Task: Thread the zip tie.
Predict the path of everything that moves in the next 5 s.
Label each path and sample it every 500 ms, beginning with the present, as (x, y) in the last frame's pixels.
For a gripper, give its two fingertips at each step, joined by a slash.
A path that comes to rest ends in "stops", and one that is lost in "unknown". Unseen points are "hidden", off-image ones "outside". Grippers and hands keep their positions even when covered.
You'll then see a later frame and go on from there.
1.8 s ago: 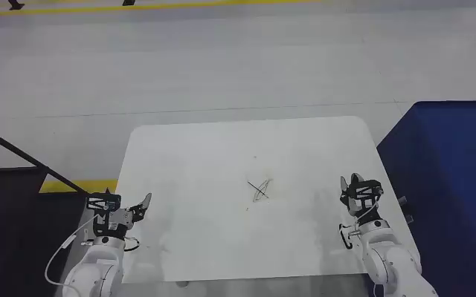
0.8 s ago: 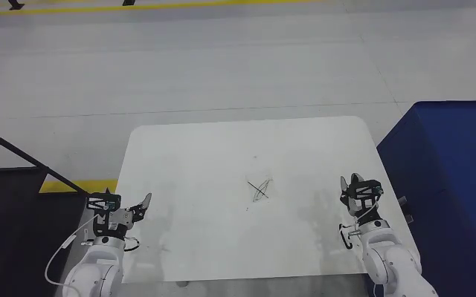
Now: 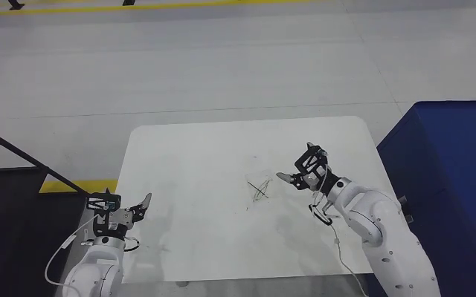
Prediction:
black zip tie: (261, 189) (261, 189) (261, 189) (261, 189) (261, 189) (261, 189) (261, 189) (261, 189) (260, 190) (256, 190) (251, 190)
robot's left gripper: (106, 190)/(153, 195) (99, 188)/(143, 187) stops
robot's right gripper: (276, 177)/(308, 146) (281, 189)/(306, 155) (265, 176)/(278, 138) (266, 180)/(276, 137) (258, 193)/(264, 153) (264, 202)/(274, 169) (257, 189)/(258, 185) (252, 191)/(253, 188) (251, 195)/(253, 188) (248, 190)/(248, 190) (247, 190)/(247, 190)

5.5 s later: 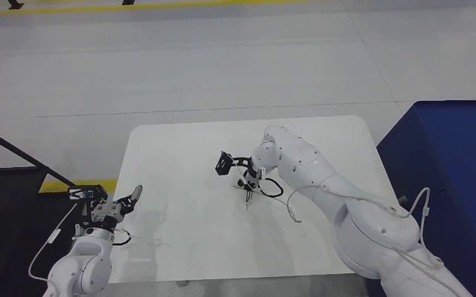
black zip tie: (245, 189) (242, 184) (238, 179) (234, 173) (241, 171) (246, 169) (248, 169) (249, 168) (251, 159) (252, 152) (252, 149)
robot's left gripper: (100, 188)/(144, 187) (100, 188)/(144, 187) (100, 188)/(144, 187) (100, 188)/(144, 187) (100, 188)/(144, 187) (151, 217)/(169, 214) (150, 216)/(169, 214) (150, 216)/(169, 214) (150, 216)/(169, 214) (150, 216)/(169, 214) (187, 209)/(199, 207)
robot's right gripper: (243, 191)/(243, 191) (238, 181)/(238, 181) (234, 183)/(234, 182) (229, 173)/(229, 172) (239, 175)/(239, 175) (246, 169)/(246, 169) (246, 169)/(246, 169) (246, 169)/(246, 169) (250, 156)/(250, 156) (251, 150)/(251, 150) (251, 143)/(251, 143)

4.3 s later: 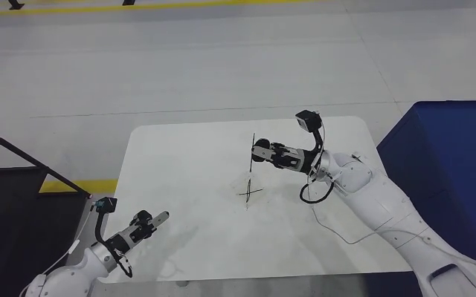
black zip tie: (252, 153) (252, 150) (251, 147) (250, 148) (246, 147) (234, 161) (232, 163) (233, 162) (224, 158) (209, 152) (213, 161)
robot's left gripper: (150, 216)/(169, 214) (173, 211)/(188, 210) (187, 208)/(199, 205) (194, 201)/(199, 196) (215, 197)/(207, 184) (240, 188)/(231, 177) (237, 174)/(235, 169) (236, 175)/(235, 173) (231, 171)/(230, 171) (225, 168)/(225, 168) (212, 171)/(212, 171)
robot's right gripper: (251, 150)/(251, 150) (249, 146)/(249, 146) (251, 143)/(251, 143) (249, 144)/(249, 144) (246, 143)/(245, 143) (232, 160)/(232, 160) (234, 158)/(234, 158) (233, 157)/(232, 157) (231, 159)/(231, 159) (239, 151)/(235, 153) (277, 134)/(266, 165)

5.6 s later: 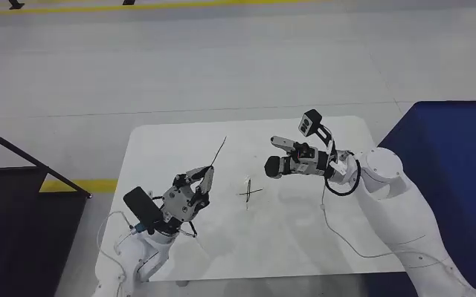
black zip tie: (216, 156) (237, 178) (258, 200) (260, 204) (260, 207) (261, 205) (264, 193) (266, 191) (260, 211) (284, 259) (310, 248)
robot's left gripper: (213, 166)/(213, 166) (231, 194)/(231, 195) (245, 201)/(245, 202) (247, 202)/(247, 202) (249, 209)/(249, 209) (243, 202)/(245, 208) (214, 187)/(239, 221) (199, 174)/(234, 218) (198, 183)/(233, 211) stops
robot's right gripper: (273, 139)/(265, 168) (282, 145)/(274, 182) (259, 171)/(263, 195) (251, 200)/(254, 207) (250, 210)/(251, 211) (252, 208)/(252, 208) (255, 197)/(255, 197) (263, 187)/(263, 187) (252, 215)/(252, 215) (277, 284)/(276, 283) (283, 257)/(282, 255)

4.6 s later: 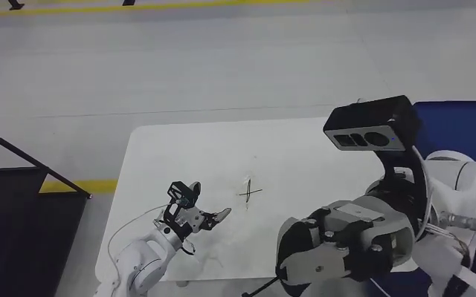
black zip tie: (290, 270) (315, 242) (307, 259) (299, 276) (293, 278) (288, 276) (282, 274) (329, 269) hidden hidden hidden
robot's right gripper: (279, 277)/(278, 276) (311, 244)/(310, 242) (266, 228)/(266, 227) outside (290, 269)/(289, 270) (303, 296)/(301, 296) (292, 280)/(292, 278) outside (352, 276)/(350, 276) (302, 168)/(302, 168) (366, 131)/(365, 132)

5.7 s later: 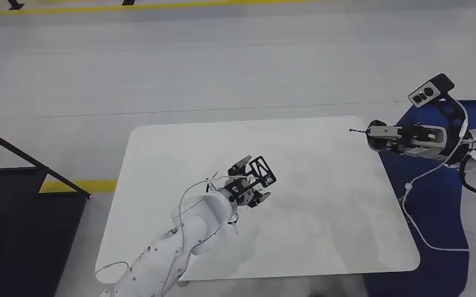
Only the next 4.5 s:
robot's left gripper: (244, 156)/(270, 197) (240, 170)/(273, 202) (241, 160)/(267, 198) (232, 177)/(273, 192) (239, 178)/(281, 187) (244, 189)/(261, 190) (244, 190)/(258, 191) (244, 190)/(254, 191) (246, 192)/(251, 192) (250, 187)/(251, 187)

